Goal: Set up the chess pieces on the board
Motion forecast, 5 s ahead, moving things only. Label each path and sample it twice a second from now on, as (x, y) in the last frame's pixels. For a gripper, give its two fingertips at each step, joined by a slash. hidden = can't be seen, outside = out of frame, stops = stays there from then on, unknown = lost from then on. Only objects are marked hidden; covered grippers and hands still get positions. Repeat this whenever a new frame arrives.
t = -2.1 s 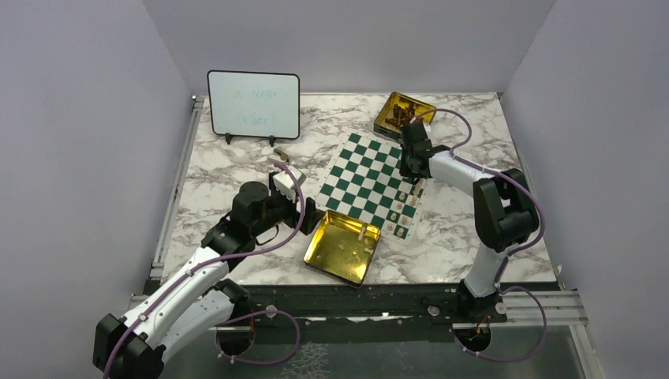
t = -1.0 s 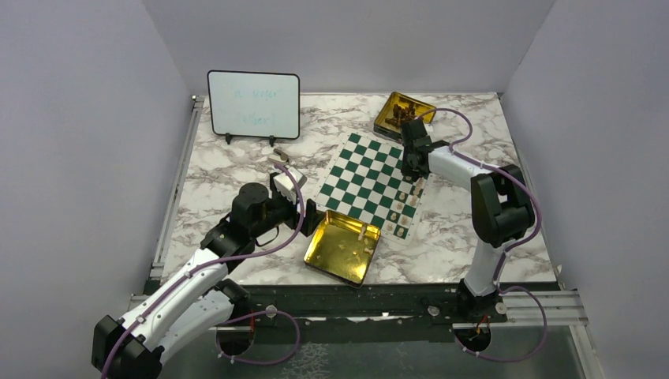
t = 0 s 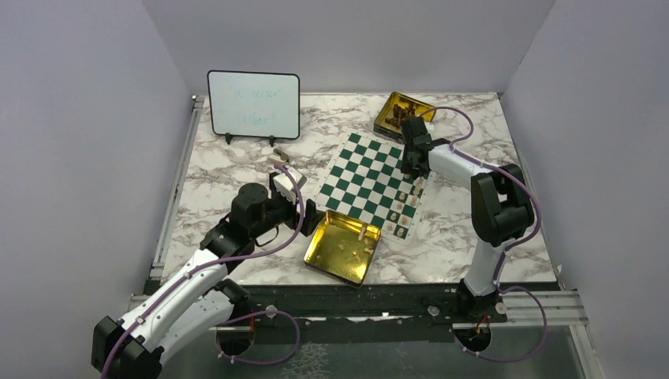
robot's left gripper: (303, 194)/(326, 212) (302, 193)/(325, 212) (302, 193)/(325, 212) (302, 193)/(325, 212) (302, 193)/(325, 211) (301, 192)/(325, 211) (300, 197)/(324, 215) (313, 192)/(333, 204) (347, 214)/(358, 221) (354, 220)/(362, 224) (359, 226)/(366, 230)
robot's right gripper: (408, 172)/(412, 173) (407, 171)/(412, 172) (406, 173)/(410, 173) (408, 173)/(410, 173) (408, 174)/(411, 175) (407, 174)/(413, 175) (406, 167)/(415, 169) (403, 159)/(419, 162) (406, 169)/(422, 171) stops

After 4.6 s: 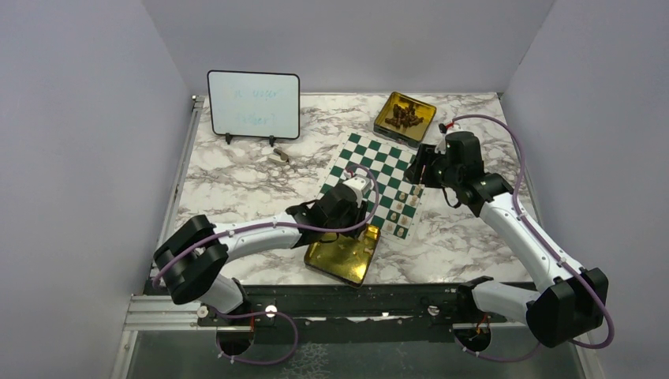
robot's left gripper: (356, 221)/(365, 226) (359, 227)/(366, 231) (361, 229)/(367, 233) (361, 232)/(366, 235) (362, 233)/(364, 235) (361, 232)/(363, 234) (356, 235)/(359, 236) (349, 232)/(351, 233) (351, 235)/(354, 236) stops
robot's right gripper: (406, 173)/(422, 175) (406, 173)/(422, 175) (406, 173)/(423, 174) (407, 174)/(423, 175) (407, 175)/(423, 176) (406, 177)/(423, 177) (399, 185)/(412, 183) (390, 194)/(402, 192) (372, 218)/(382, 217) (365, 230)/(374, 228) (367, 229)/(373, 227)

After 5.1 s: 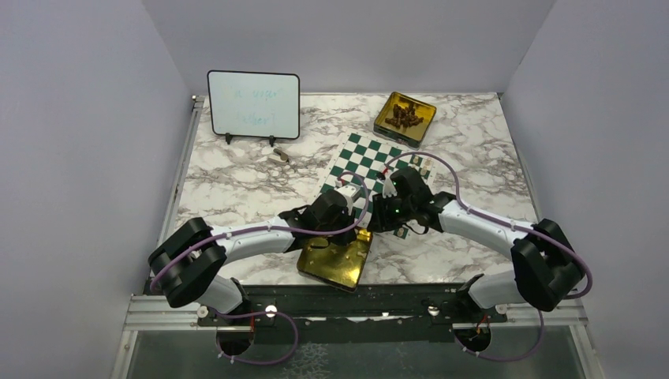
robot's left gripper: (353, 236)/(356, 237) (351, 238)/(354, 239) (350, 239)/(352, 240) (348, 243)/(350, 244) (353, 244)/(355, 246) (358, 245)/(360, 246) (364, 240)/(365, 241) (361, 238)/(364, 239) (346, 210)/(356, 215) (347, 207)/(355, 209) (348, 204)/(355, 206)
robot's right gripper: (368, 228)/(374, 227) (372, 231)/(378, 229) (374, 232)/(380, 231) (376, 229)/(383, 227) (367, 221)/(371, 205) (364, 243)/(362, 225) (362, 248)/(359, 234) (360, 242)/(359, 238) (352, 219)/(353, 215) (350, 214)/(352, 210) (351, 213)/(352, 210)

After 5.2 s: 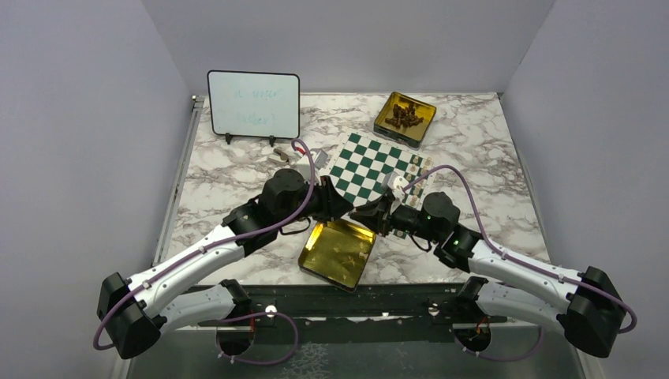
robot's left gripper: (350, 204)/(353, 205) (353, 205)/(354, 205) (353, 205)/(353, 205) (343, 200)/(344, 200) (357, 192)/(357, 192) (402, 192)/(402, 193) (411, 199)/(411, 200) (410, 203)/(410, 203) (411, 204)/(411, 204) (410, 204)/(412, 205) (408, 200)/(418, 206)
robot's right gripper: (351, 213)/(353, 210) (352, 214)/(355, 209) (354, 218)/(364, 207) (365, 206)/(381, 199) (422, 164)/(441, 169) (448, 165)/(466, 177) (461, 164)/(477, 181) (460, 163)/(476, 180) (459, 163)/(476, 180) (459, 163)/(476, 180) (454, 173)/(469, 189)

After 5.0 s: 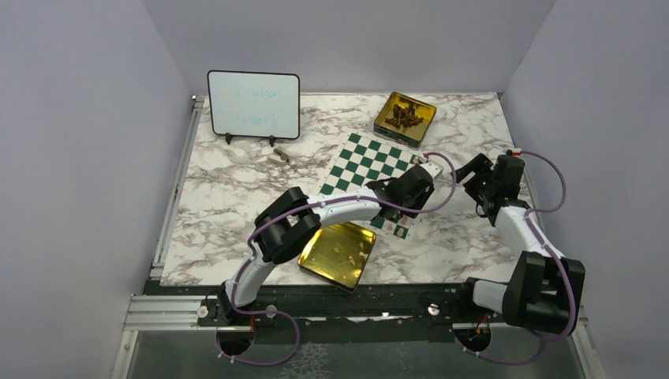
robot's left gripper: (408, 200)/(418, 206) (404, 189)/(419, 198) (345, 168)/(362, 170) (302, 194)/(317, 193) (292, 207)/(308, 203) (280, 205)/(298, 200) (274, 205)/(293, 199) (274, 205)/(293, 199) (273, 205)/(293, 199) (273, 204)/(293, 199) (277, 192)/(296, 188)
robot's right gripper: (454, 173)/(469, 188) (447, 170)/(462, 183) (435, 171)/(447, 179) (373, 196)/(385, 194) (343, 228)/(353, 220) (352, 248)/(359, 239) (354, 258)/(360, 250) (356, 260)/(361, 252) (357, 259)/(362, 252) (359, 255)/(361, 253) (343, 232)/(345, 230)

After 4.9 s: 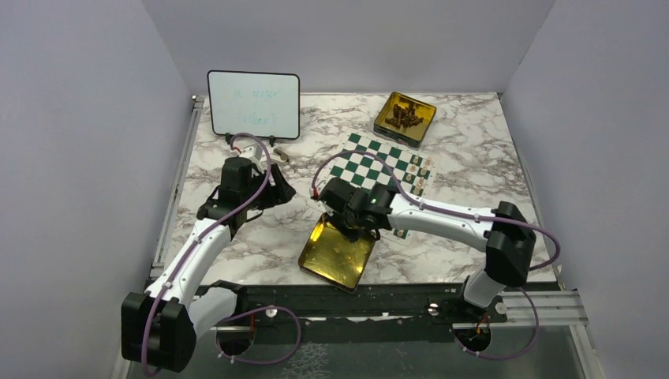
robot's left gripper: (274, 195)/(294, 190) (300, 193)/(312, 191) (323, 190)/(335, 196) (324, 183)/(339, 192) (325, 178)/(340, 189) (330, 178)/(340, 186) (332, 179)/(342, 188) (338, 183)/(340, 185) (340, 187)/(342, 190) (341, 201)/(342, 205) (341, 212)/(342, 215)
robot's right gripper: (346, 237)/(347, 235) (343, 200)/(345, 199) (341, 174)/(344, 174) (340, 173)/(342, 173) (340, 170)/(341, 170) (337, 173)/(338, 174) (337, 174)/(339, 175) (337, 179)/(339, 179) (340, 185)/(341, 185) (340, 200)/(341, 200) (342, 213)/(343, 212)

